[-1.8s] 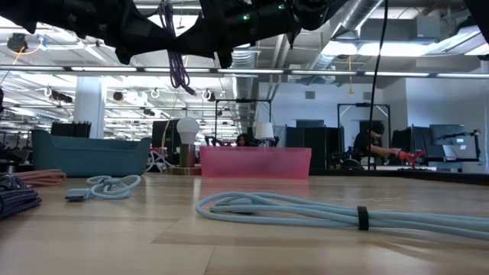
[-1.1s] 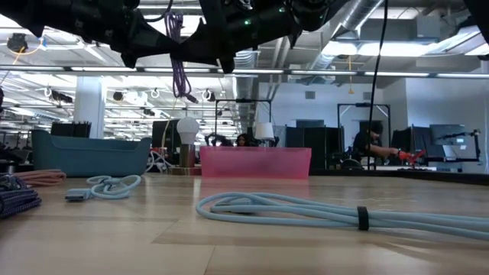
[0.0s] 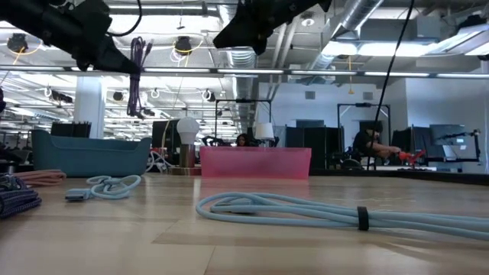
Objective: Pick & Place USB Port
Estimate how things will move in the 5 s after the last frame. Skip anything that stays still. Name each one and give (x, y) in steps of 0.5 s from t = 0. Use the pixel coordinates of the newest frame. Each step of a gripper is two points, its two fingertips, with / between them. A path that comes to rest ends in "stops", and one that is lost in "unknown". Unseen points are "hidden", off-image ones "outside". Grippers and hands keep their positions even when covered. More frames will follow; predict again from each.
purple braided USB cable: (136, 77) (118, 93) (113, 100) (106, 120) (105, 135) (116, 145) (122, 148) stops
robot's left gripper: (137, 71)/(138, 71) (121, 88)/(121, 88) (115, 93)/(115, 93) (106, 120)/(106, 120) (102, 133)/(104, 133) (104, 131)/(111, 131) (147, 102)/(147, 101) (165, 20)/(164, 19) outside (186, 24)/(186, 24) (178, 47)/(178, 46)
robot's right gripper: (215, 44)/(215, 45) (222, 54)/(222, 54) (268, 34)/(268, 35) (312, 23)/(312, 24) (317, 16)/(317, 17) (320, 16)/(319, 17) outside (348, 0)/(347, 1) (348, 0)/(347, 2) (344, 9)/(343, 10) (334, 36)/(333, 37)

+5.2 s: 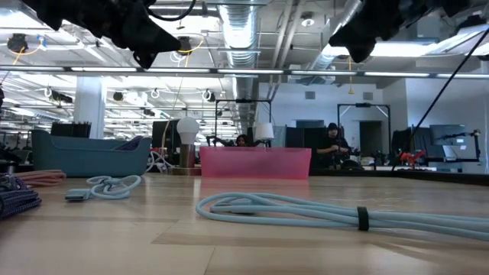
light blue USB cable: (107, 187) (107, 187) (107, 187) (107, 187) (107, 187) (107, 187) (107, 187) (107, 187) (117, 184) (130, 182) (151, 166)
robot's left gripper: (179, 46)/(179, 46) (182, 37)/(182, 37) (177, 31)/(177, 31) (194, 44)/(193, 44) (166, 71)/(165, 71) (148, 88)/(141, 84) (123, 121)/(103, 115) (121, 142)/(102, 138) (117, 181)/(97, 182) (120, 188)/(109, 189) (125, 178)/(125, 178)

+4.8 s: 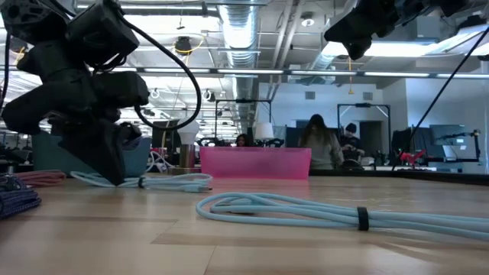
light blue USB cable: (144, 182) (162, 143) (149, 124) (136, 105) (136, 83) (122, 87) (110, 108) (104, 132) (107, 141) (109, 148) (109, 148)
robot's left gripper: (116, 188)/(115, 188) (149, 137)/(149, 137) (138, 108)/(138, 108) (126, 102)/(126, 102) (124, 82)/(125, 82) (113, 86)/(113, 86) (106, 107)/(106, 107) (96, 129)/(96, 129) (96, 130)/(98, 130) (100, 129)/(104, 129) (106, 126)/(110, 126)
robot's right gripper: (327, 37)/(327, 38) (329, 39)/(328, 40) (329, 41)/(329, 42) (330, 41)/(329, 42) (331, 43)/(330, 44) (331, 43)/(330, 44) (331, 43)/(330, 44) (331, 43)/(330, 44) (331, 44)/(331, 45) (333, 47)/(332, 47) (333, 43)/(333, 44)

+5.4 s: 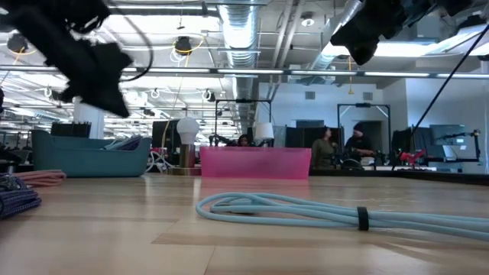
robot's left gripper: (127, 116)/(130, 115) (170, 28)/(169, 23) (160, 32)/(158, 28) (162, 34)/(159, 29) (161, 33)/(159, 28) (155, 25)/(152, 20) (137, 7)/outside stops
robot's right gripper: (334, 41)/(334, 42) (332, 37)/(331, 38) (326, 35)/(326, 36) outside outside outside outside (389, 54)/(387, 55) (363, 83)/(355, 93) (401, 205)/(376, 200) (400, 215)/(389, 213)

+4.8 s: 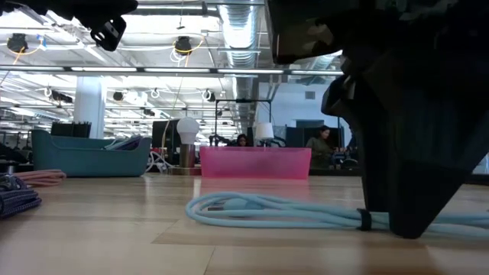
light blue USB cable: (350, 216) (351, 200) (344, 153) (333, 92) (318, 44) (293, 52) (271, 59) (256, 64) (246, 60) (244, 48) (242, 44)
robot's left gripper: (135, 4)/outside (135, 4)/outside (135, 4)/outside (135, 4)/outside (152, 18)/(150, 14) (159, 28)/(158, 25) (166, 42)/(167, 39) (169, 53)/(171, 51) (179, 67)/(181, 65) (194, 54)/(197, 49) (197, 41)/(200, 31)
robot's right gripper: (408, 219)/(384, 212) (396, 211)/(395, 211) (359, 90)/(358, 90) (322, 14)/(322, 14) (327, 62)/(327, 62) (308, 60)/(308, 60) (275, 66)/(275, 66) (257, 78)/(257, 78) (250, 68)/(250, 68) (247, 52)/(247, 52) (246, 50)/(246, 50)

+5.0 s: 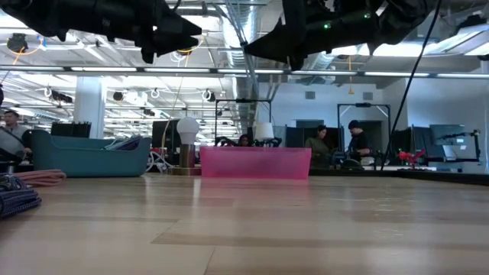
light blue USB cable: (242, 44) (225, 43) (210, 38) (207, 37) (204, 37) (182, 41) (153, 70) (127, 102) (105, 129) (104, 149) (107, 147)
robot's left gripper: (197, 41)/(200, 31) (200, 22)/(200, 11) (200, 25)/(200, 14) (200, 22)/(200, 17) (200, 26)/(200, 25) (178, 31)/(178, 30) (151, 62)/(151, 62) (128, 93)/(129, 93) (104, 124)/(104, 124) (101, 127)/(107, 128) (129, 110)/(132, 109)
robot's right gripper: (246, 50)/(246, 50) (228, 50)/(228, 50) (210, 43)/(210, 43) (208, 40)/(208, 40) (214, 38)/(215, 39) (248, 29)/(249, 31) (281, 36)/(281, 38) (286, 43)/(286, 45) (286, 43)/(286, 45) (286, 43)/(286, 44) (299, 32)/(299, 34)

